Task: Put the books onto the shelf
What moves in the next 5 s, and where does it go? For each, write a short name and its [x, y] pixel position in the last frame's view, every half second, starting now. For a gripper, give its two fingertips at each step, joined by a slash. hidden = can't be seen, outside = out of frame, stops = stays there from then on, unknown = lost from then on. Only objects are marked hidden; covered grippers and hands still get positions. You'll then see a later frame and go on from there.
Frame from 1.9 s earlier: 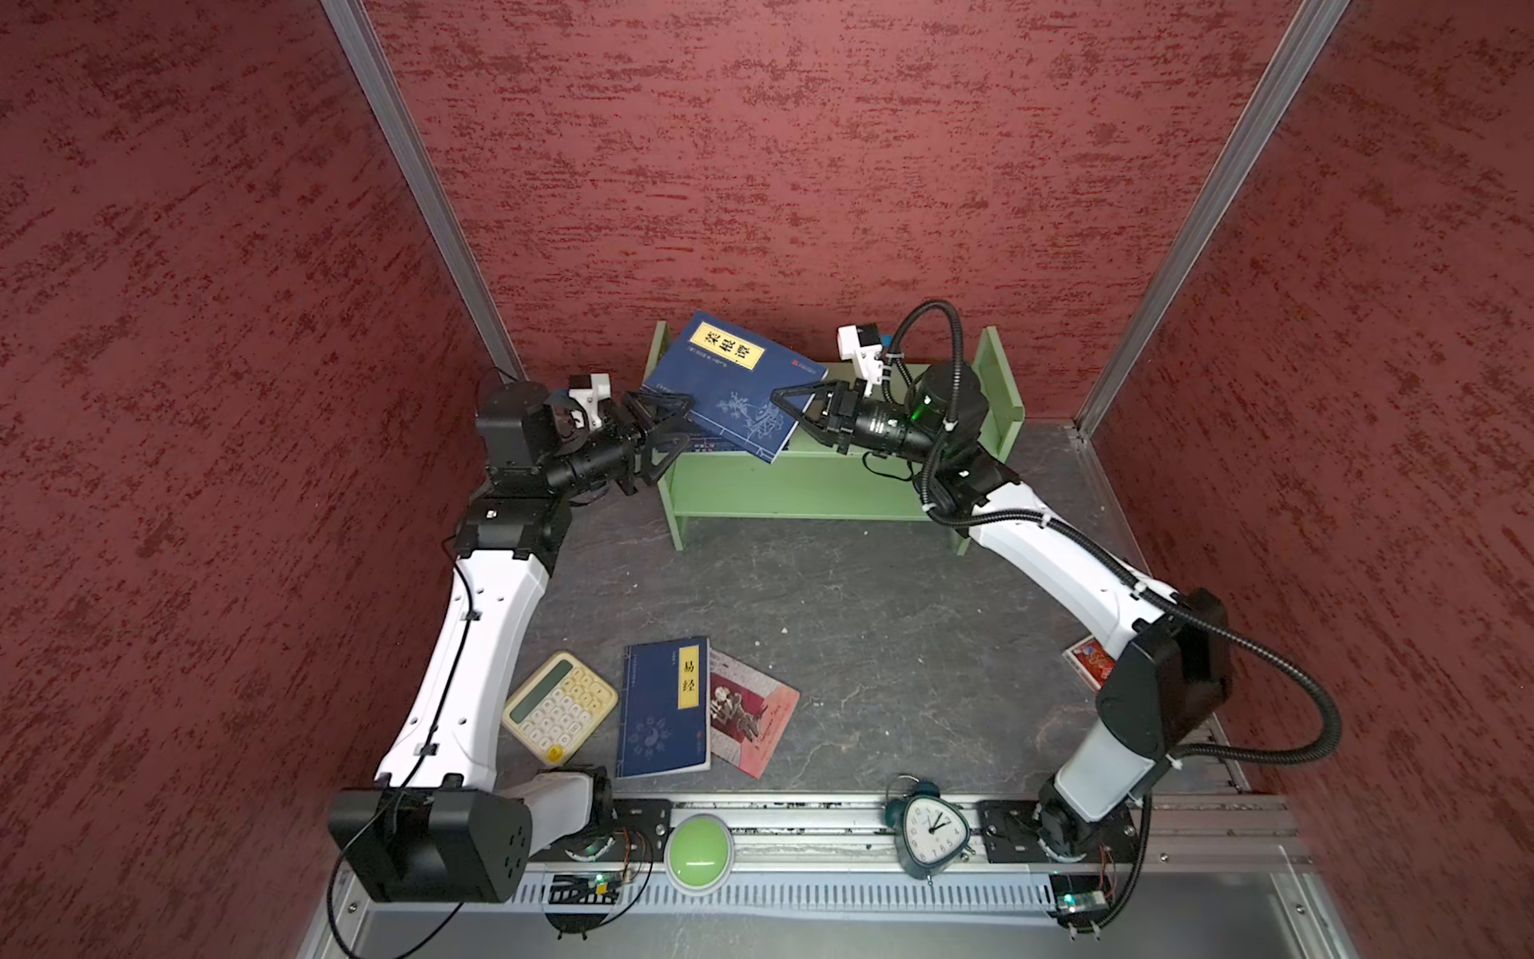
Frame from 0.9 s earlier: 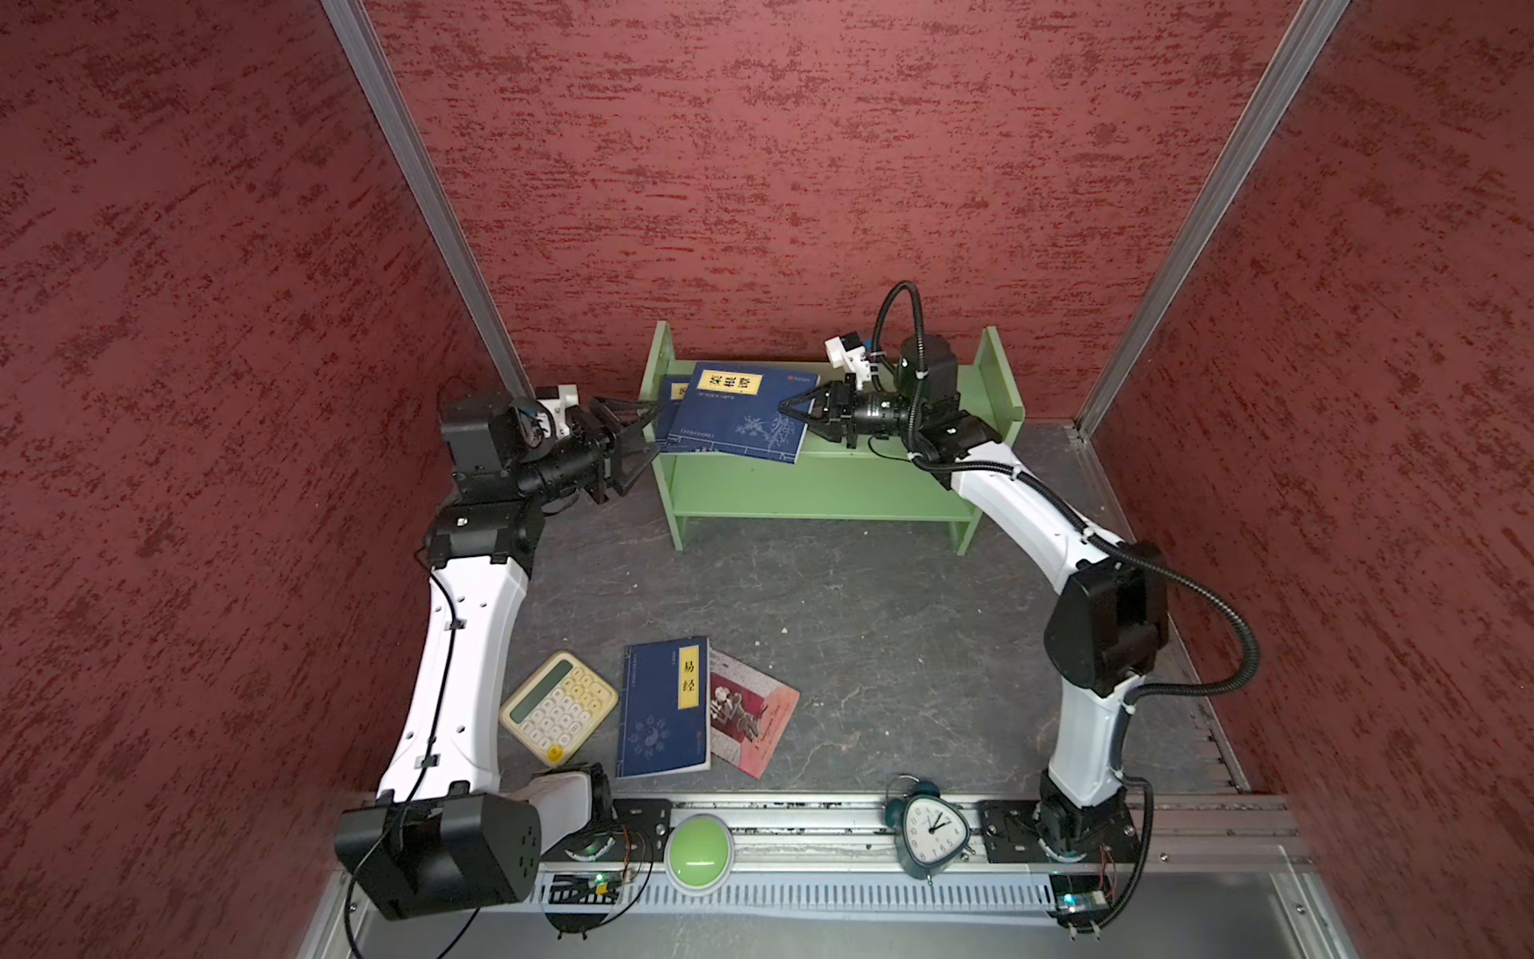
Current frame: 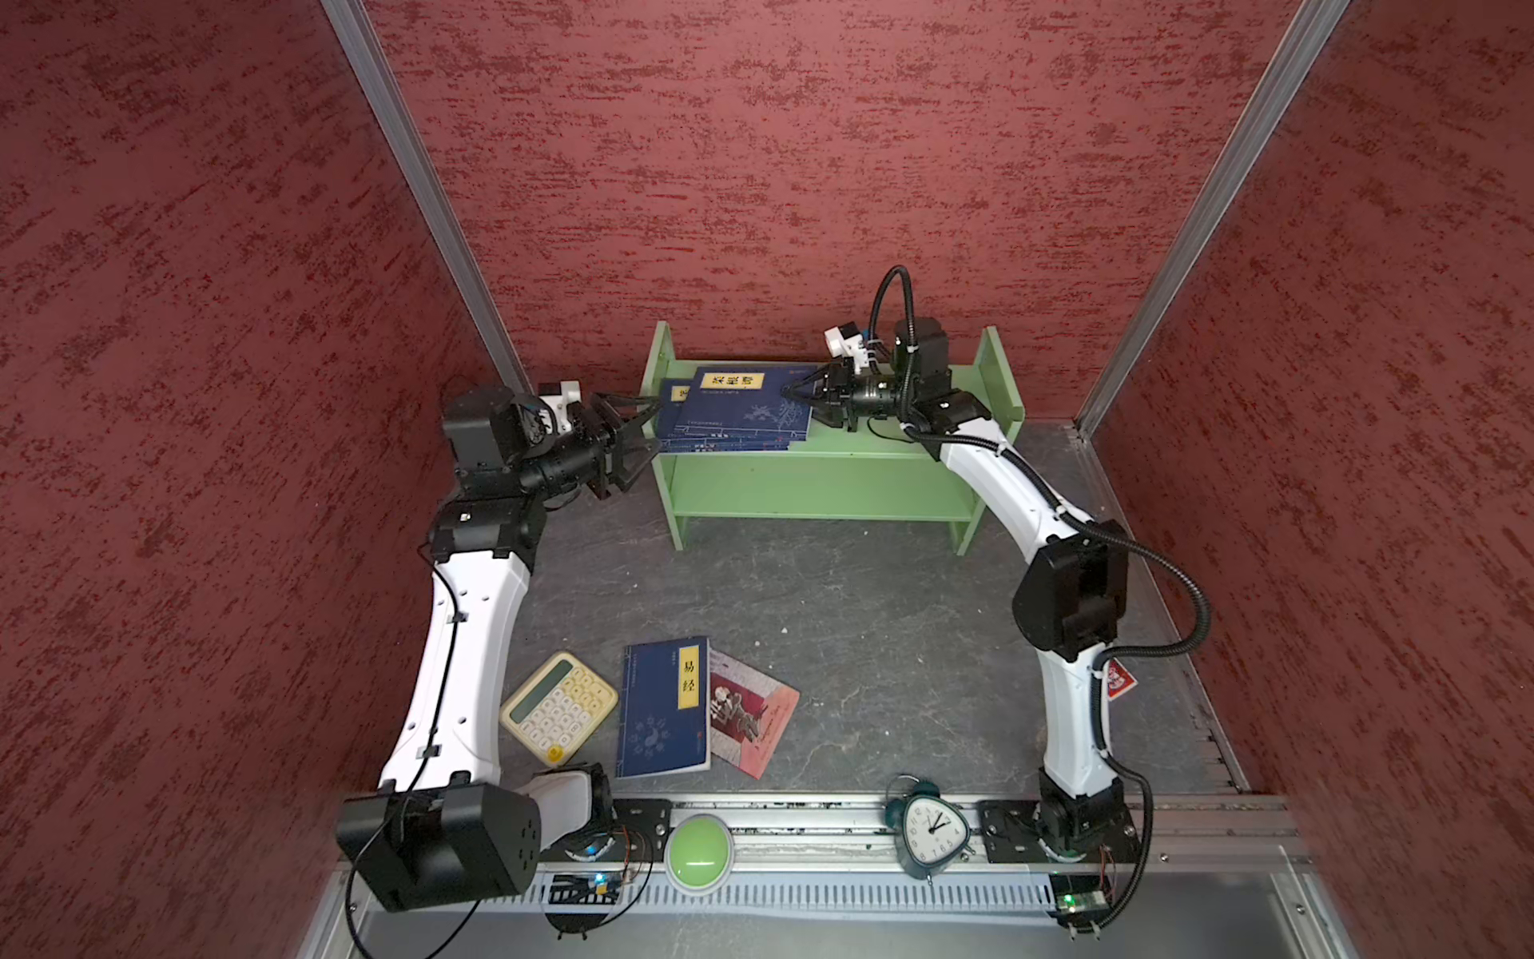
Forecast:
robot's right gripper: [785, 389]/[788, 398] [789, 376]/[799, 389] [797, 392]/[814, 405] [798, 399]/[815, 413] [796, 412]/[805, 420] [797, 409]/[800, 411] [797, 410]/[800, 412] [794, 407]/[798, 410] [791, 400]/[803, 411] [803, 394]/[818, 404] [809, 406]/[820, 413]

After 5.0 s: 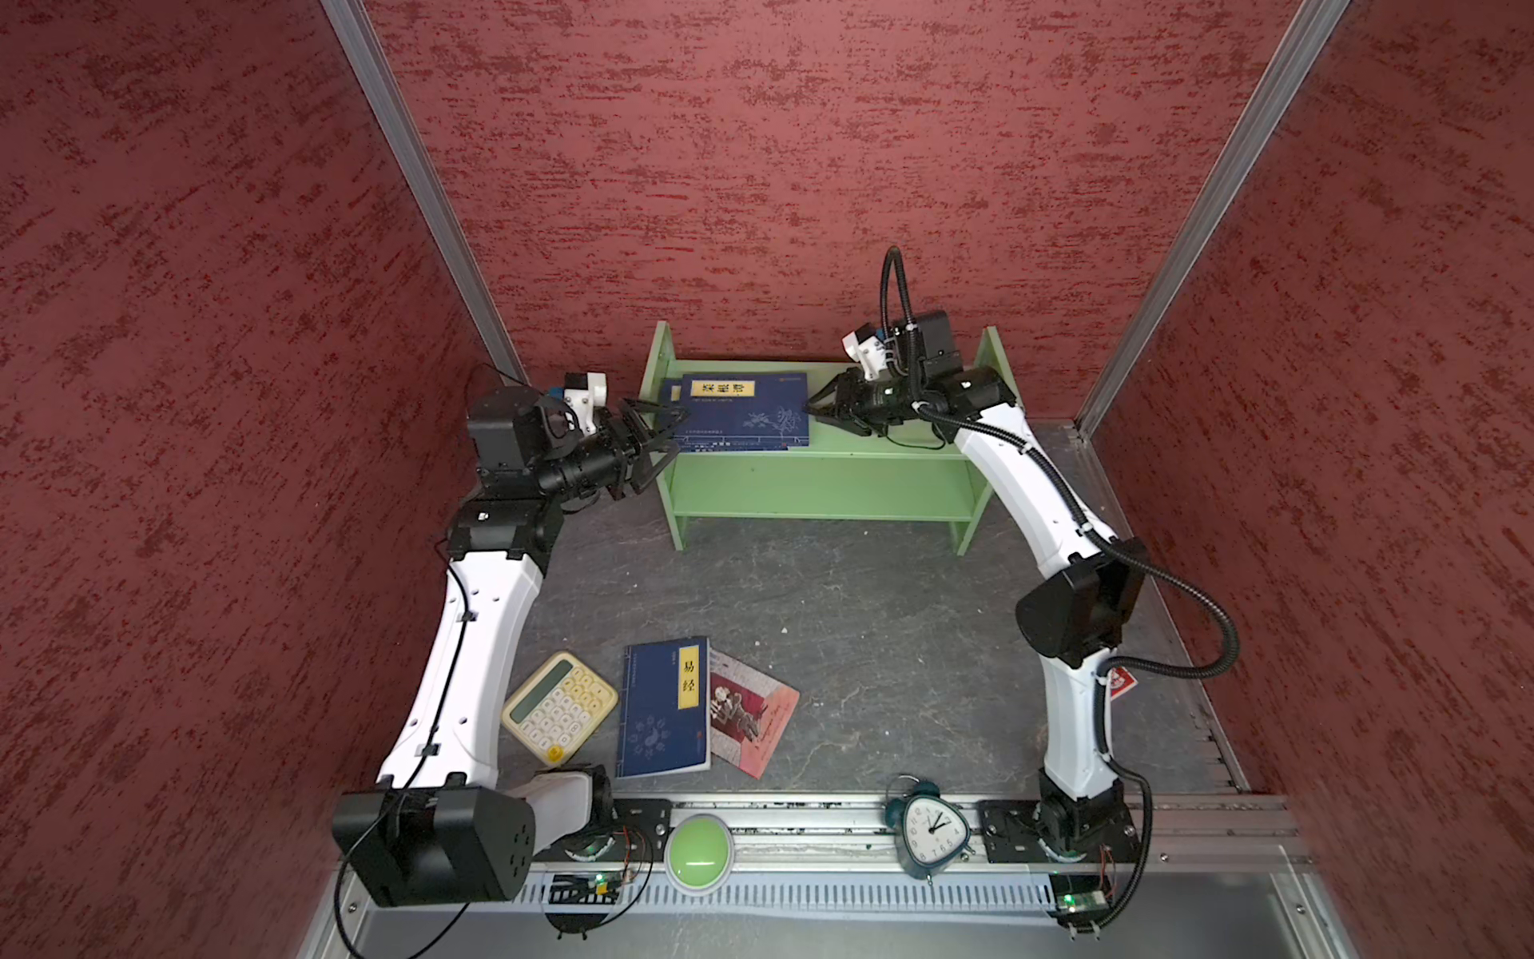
robot's right gripper: [808, 405]/[820, 412] [802, 410]/[810, 415] [798, 411]/[804, 414] [791, 409]/[797, 412] [786, 413]/[792, 417] [783, 406]/[794, 412] [787, 404]/[797, 409] [785, 404]/[792, 409] [782, 402]/[788, 405] [782, 400]/[788, 403] [796, 390]/[814, 397]

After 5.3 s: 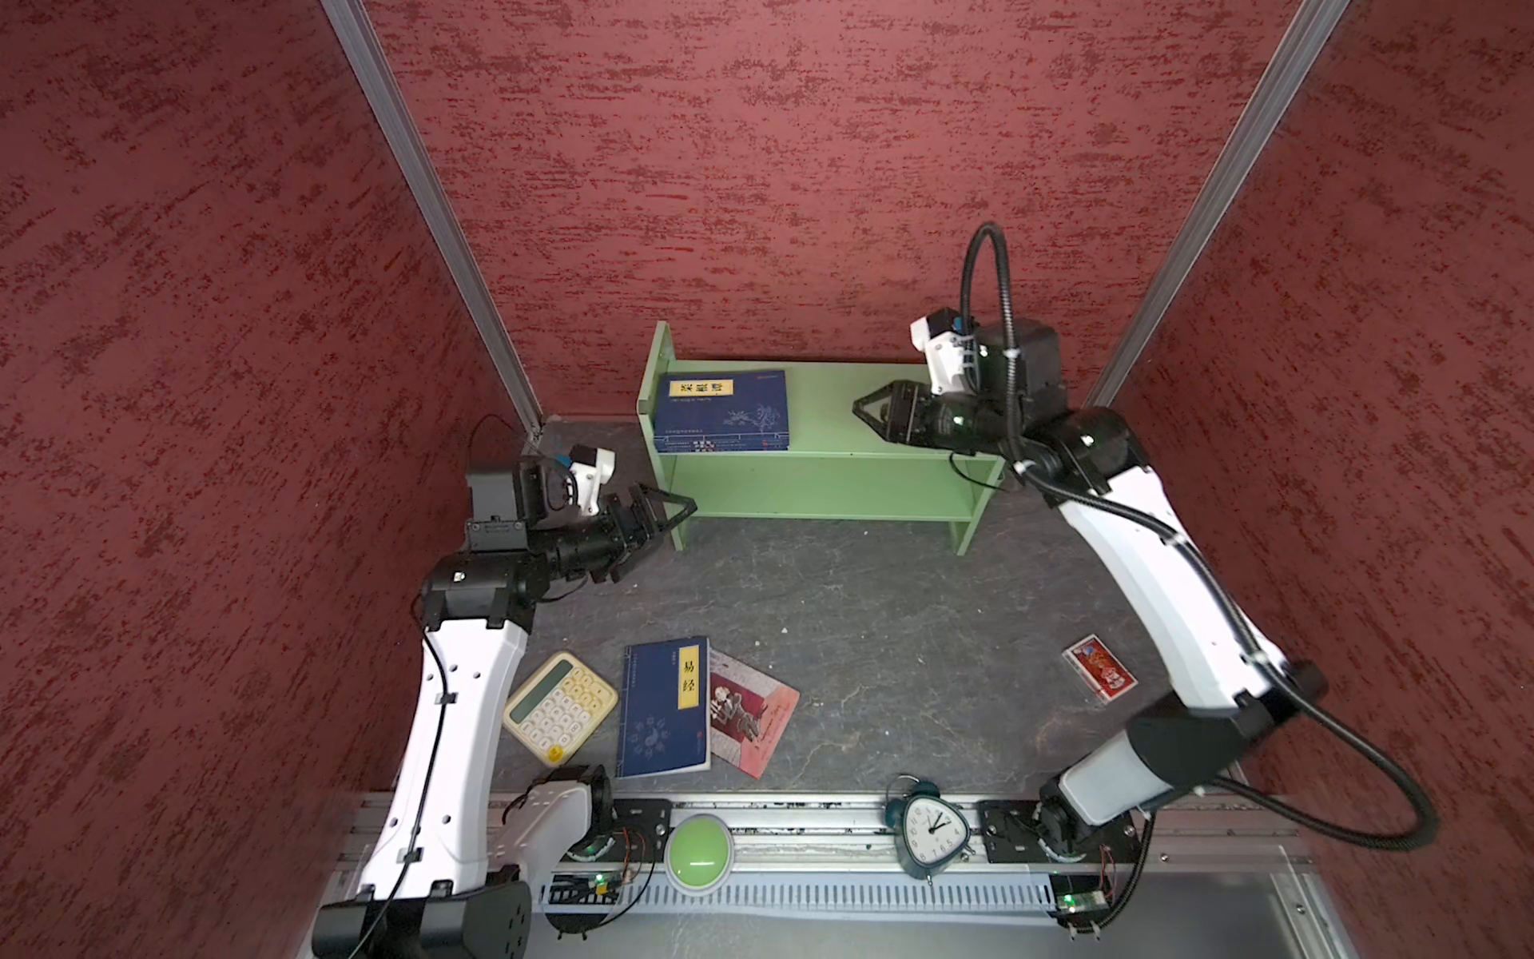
blue book with two-character yellow label: [664, 707] [664, 707] [664, 707] [664, 707] [664, 707] [666, 709] [676, 714] [688, 694] [695, 681] stops
robot's left gripper: [665, 537]/[693, 505] [637, 656]/[684, 617] [617, 657]/[669, 622] [623, 666]/[675, 632] [618, 670]/[672, 638] [630, 675]/[684, 645] [654, 669]/[705, 638] [661, 645]/[709, 613] [656, 651]/[704, 619] [653, 666]/[700, 636] [663, 662]/[707, 632]
robot's right gripper: [853, 409]/[878, 413] [792, 649]/[818, 643] [726, 675]/[754, 672] [699, 678]/[727, 677] [699, 687]/[728, 686] [703, 694]/[732, 692] [708, 693]/[729, 693] [732, 666]/[738, 667] [731, 643]/[747, 645] stops

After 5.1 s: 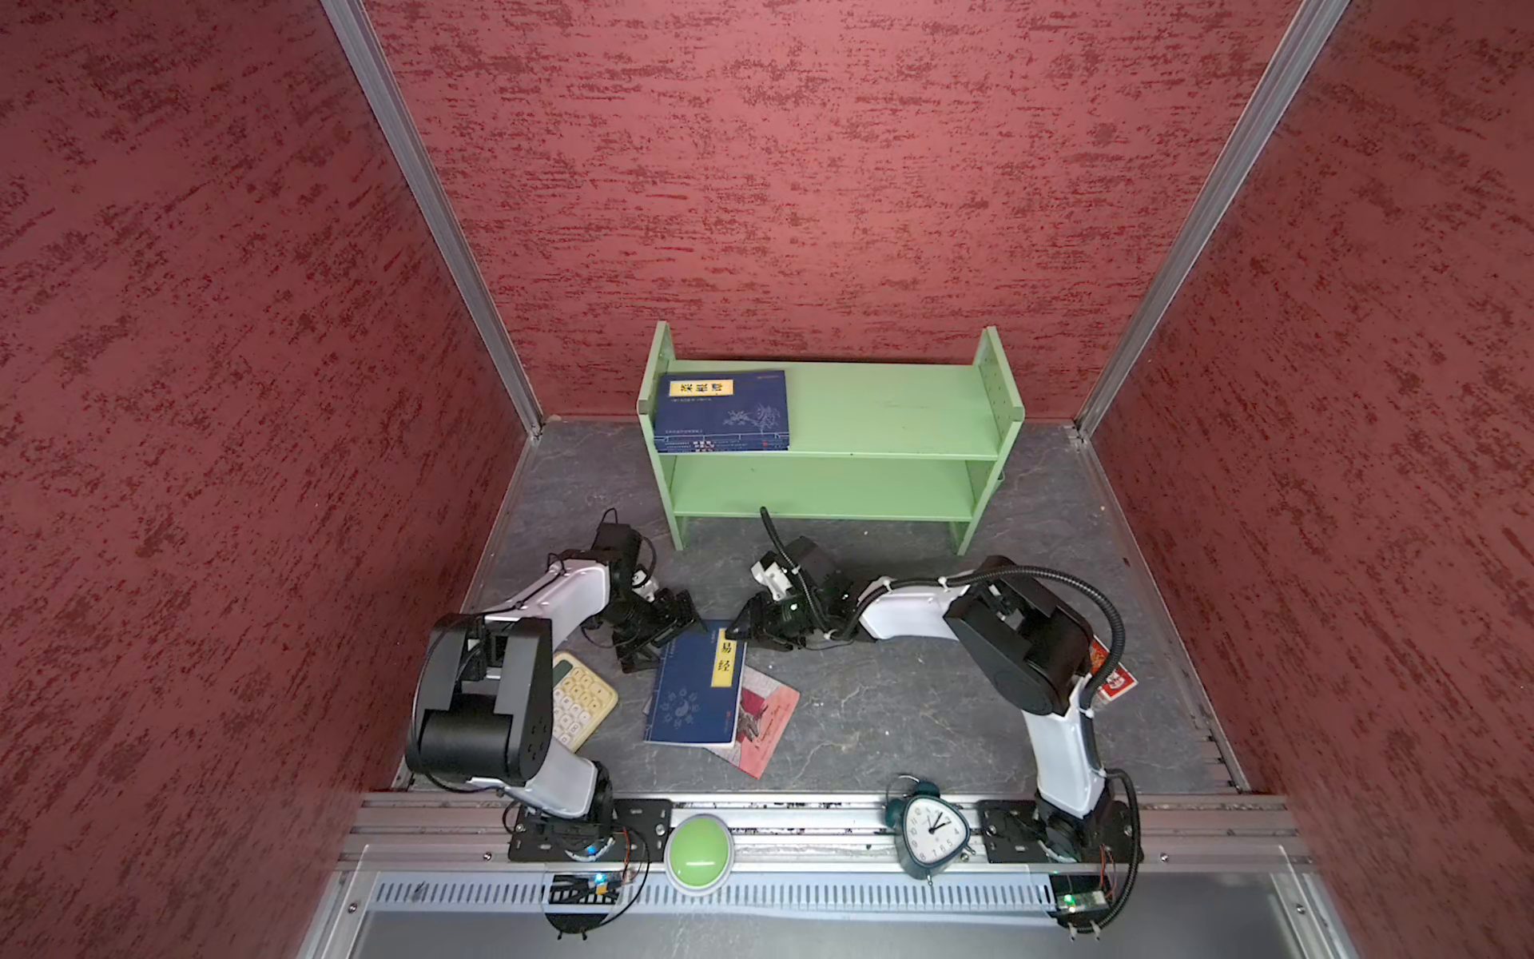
blue book with two-character yellow label: [698, 681] [702, 683] [710, 675] [718, 667] [729, 634] [735, 599] [739, 574] [742, 549] [737, 498] [705, 408] [700, 385]
robot's left gripper: [664, 662]/[707, 632] [670, 660]/[712, 626] [668, 643]/[710, 609] [663, 581]/[705, 557] [674, 520]/[702, 510] [685, 535]/[703, 523] [715, 541]/[724, 533] [720, 523]/[722, 519] [717, 495]/[718, 494] [664, 374]/[665, 371] [662, 374]/[662, 369]
robot's right gripper: [727, 634]/[742, 640] [732, 641]/[740, 644] [736, 625]/[738, 626] [741, 616]/[743, 617] [757, 598]/[759, 599] [775, 502]/[777, 502] [775, 493]/[777, 493] [773, 486]/[774, 487] [781, 453]/[788, 462] [862, 407]/[867, 420] [760, 439]/[762, 456]

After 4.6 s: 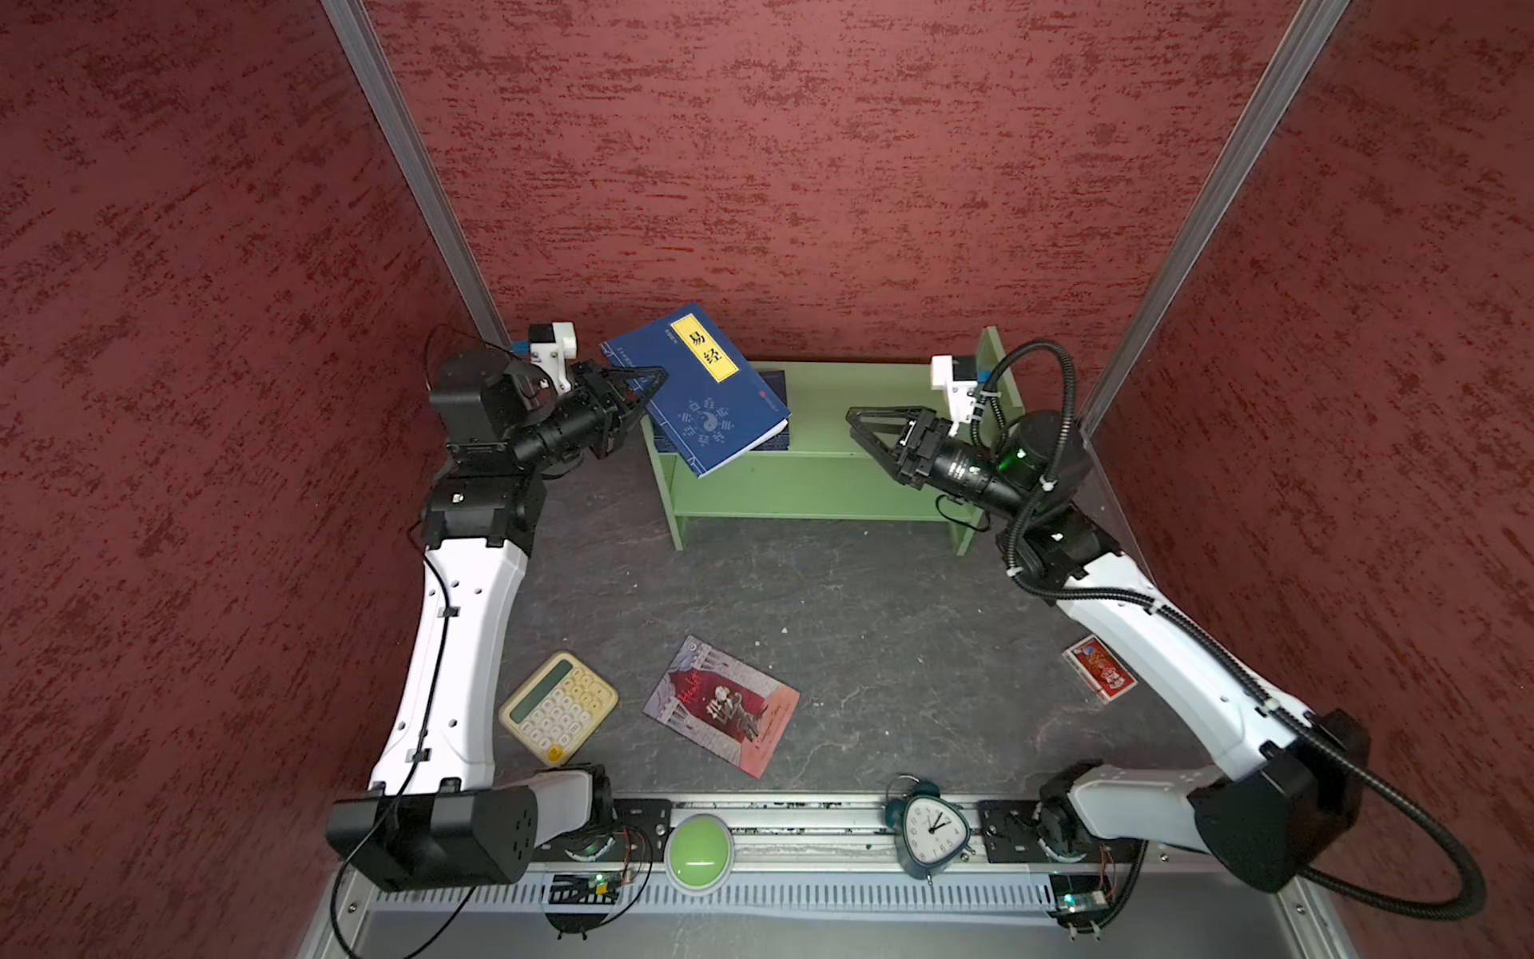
blue book with two-character yellow label: [698, 388] [700, 384] [703, 382] [705, 386] [743, 360] [753, 384] [754, 391] stops
robot's left gripper: [663, 378]/[663, 374] [662, 372]/[662, 367] [671, 377]/[671, 372] [672, 383]/[672, 378] [671, 409]/[672, 378] [661, 419]/[662, 387] [663, 421]/[665, 388] [666, 422]/[667, 389] stops
robot's right gripper: [847, 414]/[850, 428] [747, 437]/[749, 454] [737, 411]/[735, 427] [729, 408]/[729, 411] [765, 387]/[766, 389] [786, 397]/[787, 400] [790, 397]/[791, 402] [794, 380]/[802, 398] [801, 385]/[818, 403] [810, 388]/[829, 399] [811, 394]/[817, 397]

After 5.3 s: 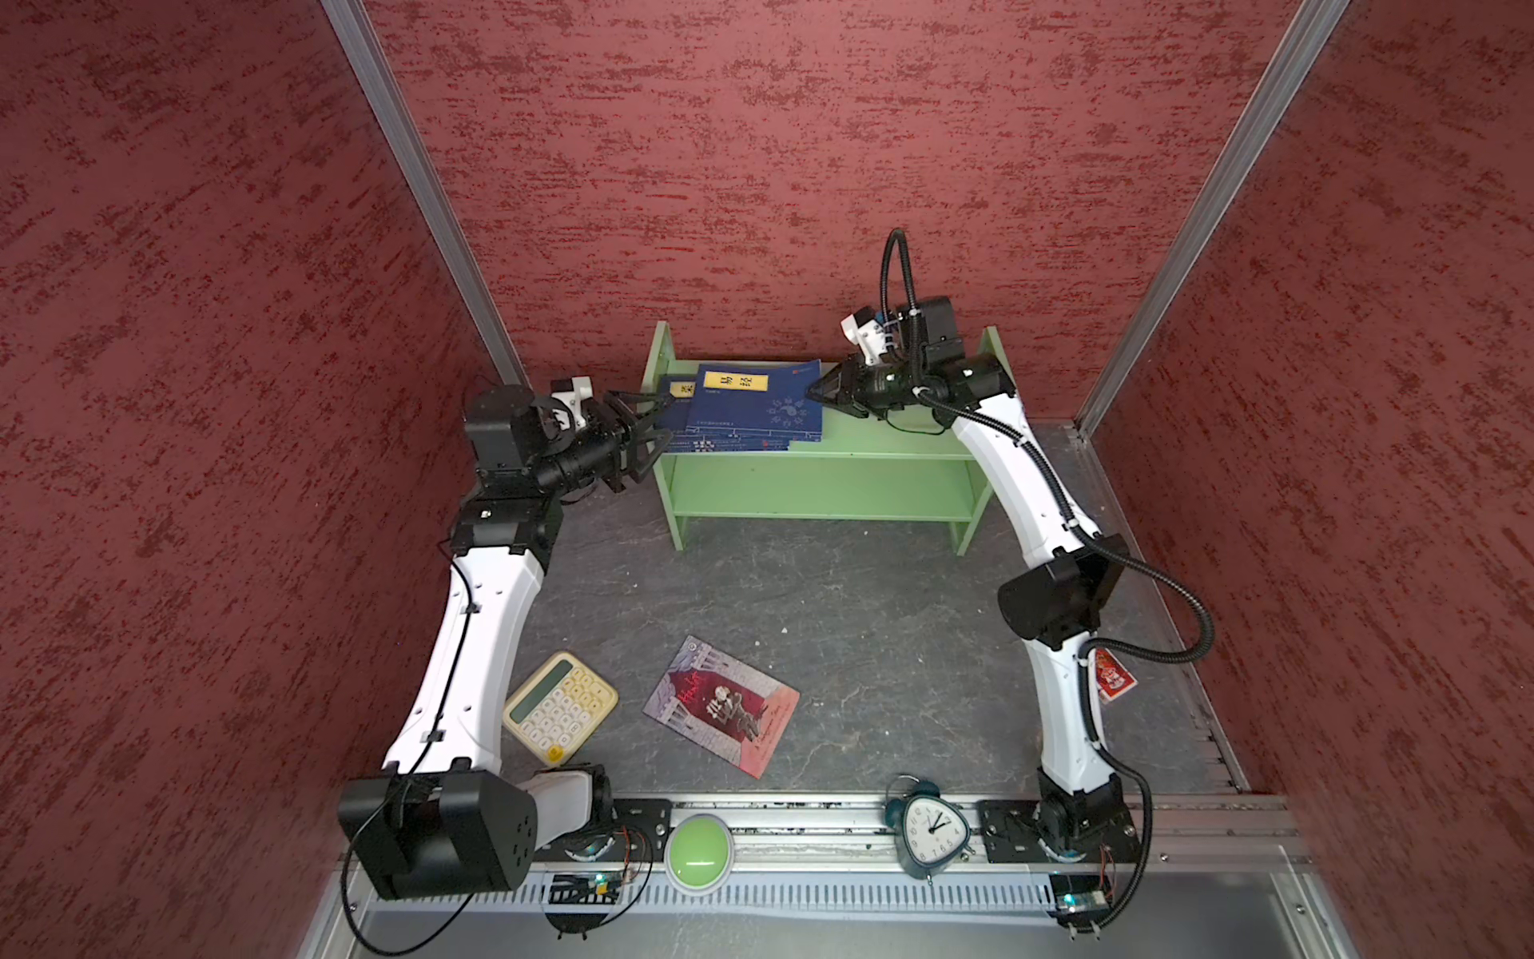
robot's left gripper: [671, 431]/[673, 398] [672, 431]/[673, 398] [677, 434]/[679, 401] [678, 435]/[681, 401] [695, 438]/[704, 410] [701, 443]/[714, 419] [700, 443]/[714, 419] [697, 443]/[710, 418] [687, 440]/[700, 415] [683, 439]/[695, 413] [674, 436]/[685, 410]
robot's right gripper: [808, 393]/[813, 396] [800, 388]/[805, 391] [790, 385]/[797, 389] [782, 384]/[799, 393] [804, 356]/[820, 364] [802, 384]/[818, 390] [800, 394]/[814, 399] [797, 401]/[806, 404] [792, 403]/[799, 405] stops

